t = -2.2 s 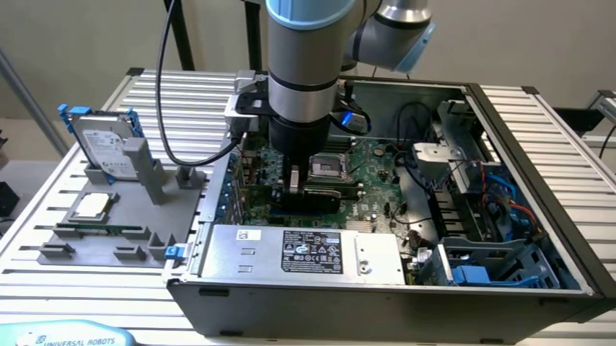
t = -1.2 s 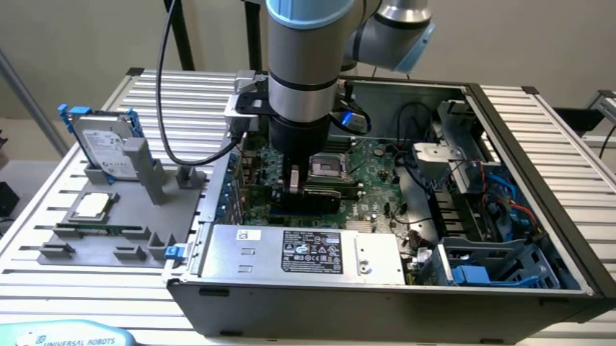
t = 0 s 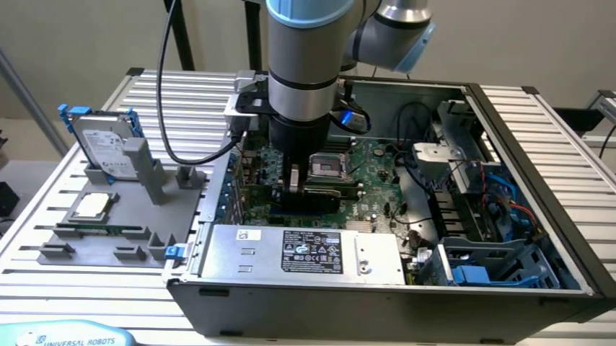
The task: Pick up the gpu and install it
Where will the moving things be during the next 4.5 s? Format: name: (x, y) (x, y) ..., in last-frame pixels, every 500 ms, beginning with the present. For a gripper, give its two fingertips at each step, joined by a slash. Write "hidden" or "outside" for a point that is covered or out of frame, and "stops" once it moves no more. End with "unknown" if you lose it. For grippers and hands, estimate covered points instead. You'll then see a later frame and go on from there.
gripper: (294, 193)/(293, 202) (294, 193)/(293, 202) (294, 194)/(293, 202) (294, 194)/(293, 203) (294, 194)/(293, 203) (294, 194)/(293, 203) (294, 192)/(293, 205) (294, 187)/(293, 200) (294, 179)/(294, 191) (294, 178)/(294, 184)

